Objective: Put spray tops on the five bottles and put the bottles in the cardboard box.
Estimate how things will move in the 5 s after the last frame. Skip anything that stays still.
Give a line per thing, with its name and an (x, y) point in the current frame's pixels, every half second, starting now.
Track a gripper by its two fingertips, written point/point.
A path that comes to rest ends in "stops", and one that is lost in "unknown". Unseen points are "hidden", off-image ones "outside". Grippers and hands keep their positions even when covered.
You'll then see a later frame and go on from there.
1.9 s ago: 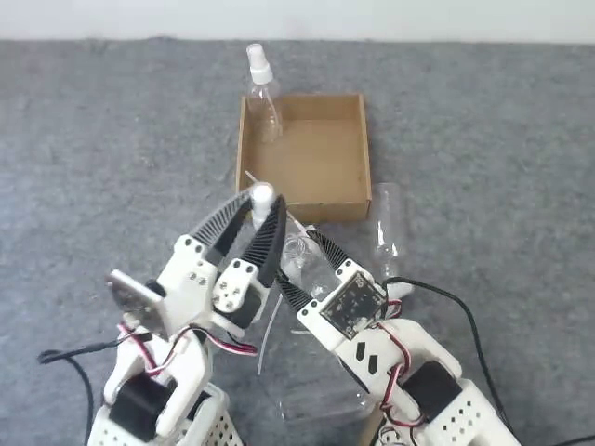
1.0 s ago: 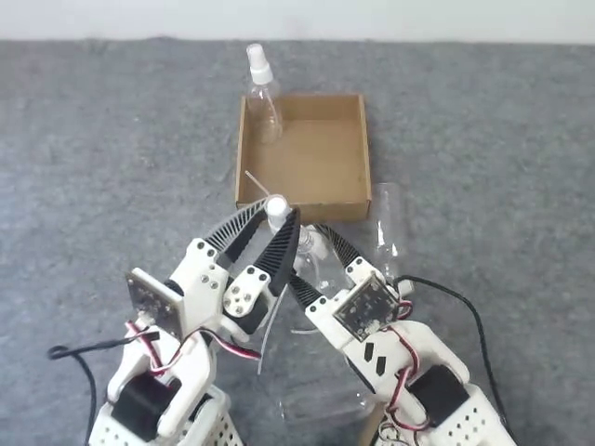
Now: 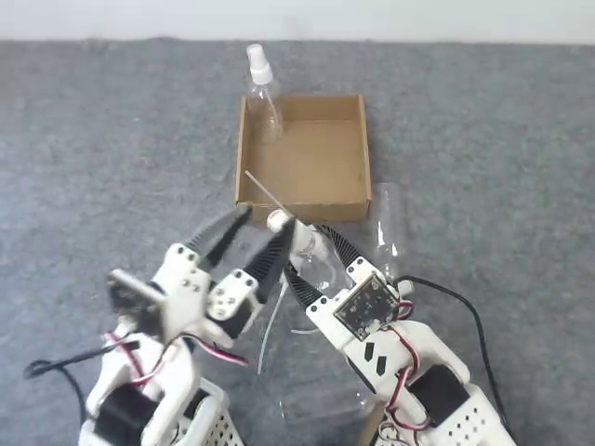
white spray top with tube: (293, 233) (297, 235) (293, 236) (294, 239) (296, 242) (297, 245) (297, 248) (299, 246) (304, 242) (306, 240) (297, 249)
clear plastic bottle: (320, 266) (321, 267) (321, 269) (322, 268) (323, 267) (324, 268) (324, 269) (327, 268) (331, 266) (332, 267) (320, 276)
left gripper: (251, 206)/(295, 217) (229, 193)/(272, 205) (216, 189)/(260, 195) (229, 194)/(271, 203) (242, 199)/(282, 211) (251, 204)/(290, 218) (261, 211)/(299, 229) (268, 218)/(305, 239) (242, 208)/(281, 224) (202, 186)/(241, 189) (236, 192)/(274, 201)
right gripper: (284, 263)/(317, 225) (285, 257)/(317, 225) (286, 262)/(320, 229) (288, 263)/(321, 230) (290, 264)/(322, 231) (291, 266)/(322, 233) (291, 269)/(321, 235) (295, 266)/(324, 233) (298, 263)/(329, 230) (298, 262)/(330, 230) (286, 271)/(317, 236)

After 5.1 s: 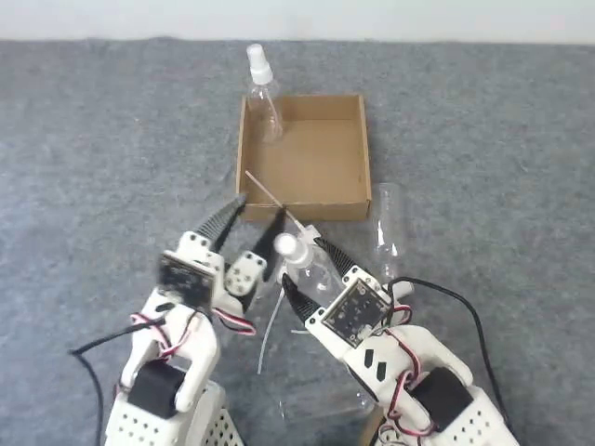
white spray top with tube: (295, 252) (311, 267) (320, 270) (327, 274) (324, 276) (331, 271) (338, 246) (344, 217) (322, 184) (288, 147) (274, 133)
clear plastic bottle: (317, 278) (313, 267) (316, 264) (317, 263) (315, 266) (323, 261) (329, 239) (334, 212) (311, 187) (289, 164) (280, 155)
left gripper: (246, 194)/(284, 205) (270, 204)/(305, 223) (277, 213)/(311, 232) (275, 217)/(309, 236) (237, 201)/(276, 215) (204, 212)/(240, 219) (193, 216)/(229, 221) (188, 217)/(224, 220) (188, 218)/(223, 221) (187, 218)/(222, 221) (182, 218)/(217, 220)
right gripper: (283, 273)/(314, 238) (284, 274)/(315, 238) (288, 275)/(319, 238) (292, 276)/(322, 238) (290, 276)/(322, 241) (297, 269)/(331, 236) (302, 244)/(338, 213) (304, 216)/(345, 186) (284, 184)/(324, 163) (263, 162)/(303, 144) (256, 153)/(295, 134)

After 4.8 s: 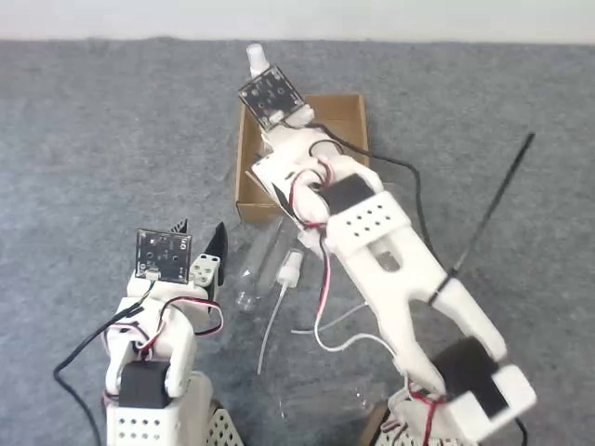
white spray top with tube: (277, 138) (271, 125) (266, 121) (263, 117) (263, 110) (262, 106) (260, 104) (252, 99) (252, 99) (262, 95) (270, 95)
clear plastic bottle: (282, 159) (277, 150) (274, 147) (272, 145) (272, 138) (272, 135) (271, 134) (267, 130) (267, 130) (272, 129) (276, 130)
left gripper: (187, 218)/(222, 221) (174, 217)/(210, 218) (174, 217)/(209, 218) (152, 219)/(188, 216) stops
right gripper: (258, 157)/(297, 138) (253, 148)/(292, 129) (251, 145)/(290, 126) (244, 142)/(285, 123) (239, 130)/(283, 113) (242, 126)/(283, 111) (244, 126)/(284, 111) (239, 119)/(280, 106) (239, 119)/(280, 106) (244, 115)/(286, 106) (249, 117)/(292, 109)

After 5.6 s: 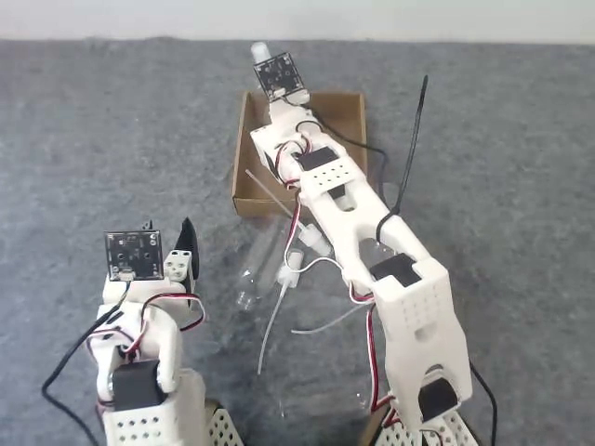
white spray top with tube: (275, 101) (269, 107) (263, 106) (257, 102) (259, 102) (265, 104) stops
left gripper: (152, 219)/(188, 216) (150, 216)/(186, 214) (150, 216)/(186, 214) (150, 216)/(186, 214) (150, 216)/(186, 214) (150, 216)/(186, 214) (150, 216)/(186, 214) (144, 216)/(180, 214) (142, 212)/(178, 208) stops
right gripper: (256, 130)/(297, 119) (254, 142)/(297, 127) (253, 145)/(300, 130) (253, 147)/(304, 130) (253, 148)/(306, 131) (254, 152)/(308, 135) (257, 150)/(310, 133) (258, 154)/(311, 138) (271, 179)/(323, 160) (293, 203)/(345, 183) (316, 227)/(368, 207)

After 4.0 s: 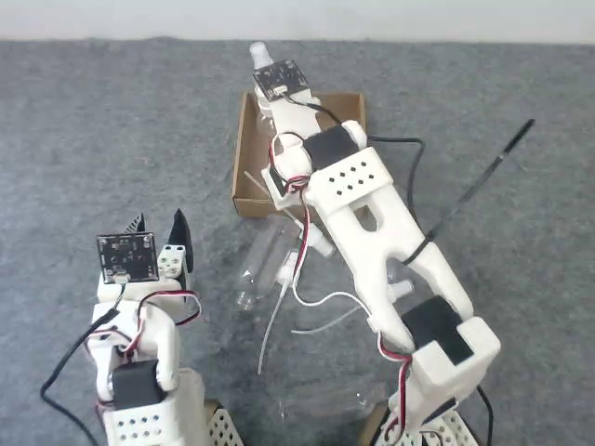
clear plastic bottle: (389, 230) hidden hidden (389, 230) (389, 230) (390, 229) (396, 227) (400, 225) (402, 224) stops
right gripper: (271, 179)/(323, 160) (293, 203)/(345, 183) (316, 227)/(368, 207) (345, 239)/(397, 220) (351, 230)/(402, 213) (363, 225)/(411, 211) (374, 227)/(422, 223) (380, 226)/(425, 236) (385, 220)/(418, 250) (386, 228)/(414, 258) (387, 231)/(414, 262)

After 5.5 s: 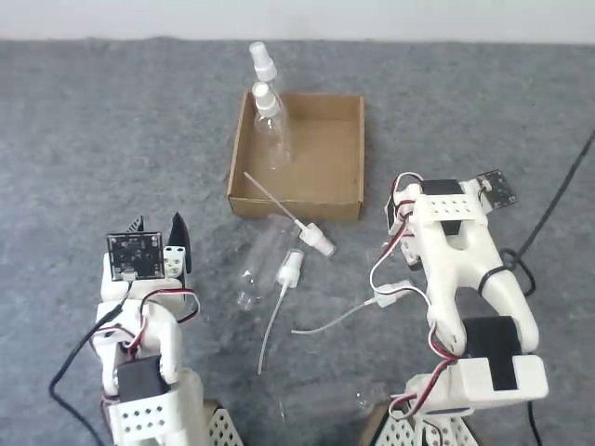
clear plastic bottle: (407, 230) (409, 240) (410, 248) (407, 245) (404, 243) stops
white spray top with tube: (368, 304) (368, 304) (375, 318) stops
right gripper: (388, 235)/(415, 270) (390, 246)/(416, 283) (393, 251)/(419, 290) (398, 263)/(439, 293) (399, 271)/(451, 295) (398, 272)/(456, 290) (403, 259)/(463, 262) (414, 247)/(469, 240) (413, 248)/(463, 226) (415, 253)/(449, 214) (410, 255)/(429, 206)

